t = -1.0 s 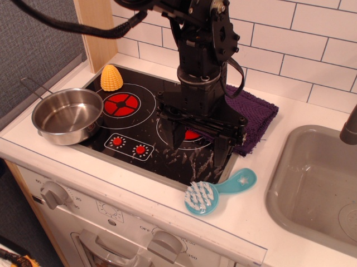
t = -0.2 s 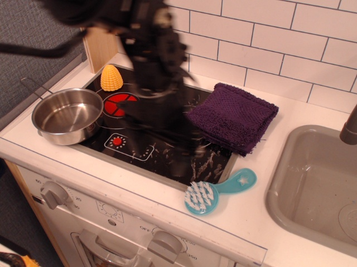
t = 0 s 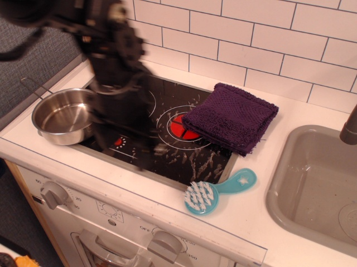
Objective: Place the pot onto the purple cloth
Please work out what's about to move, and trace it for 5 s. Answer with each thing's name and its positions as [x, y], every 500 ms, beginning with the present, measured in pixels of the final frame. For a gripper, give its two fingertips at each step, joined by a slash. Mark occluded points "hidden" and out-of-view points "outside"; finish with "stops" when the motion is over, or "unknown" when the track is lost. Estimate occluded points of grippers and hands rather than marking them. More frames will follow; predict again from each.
small steel pot with wire handle: [68, 115] [68, 115] [68, 115] [71, 121] [65, 135] [115, 113] [205, 90] [223, 92] [222, 105] [230, 112] [230, 112]
black robot gripper: [105, 151]/[144, 169] [80, 128]/[107, 146] [86, 120]/[111, 137] [91, 134]/[104, 146] [87, 145]/[97, 155] [144, 118]/[153, 124] [230, 99]/[239, 105] [247, 102]/[256, 109] [245, 114]/[258, 123] [240, 109]/[276, 120] [235, 106]/[283, 116]

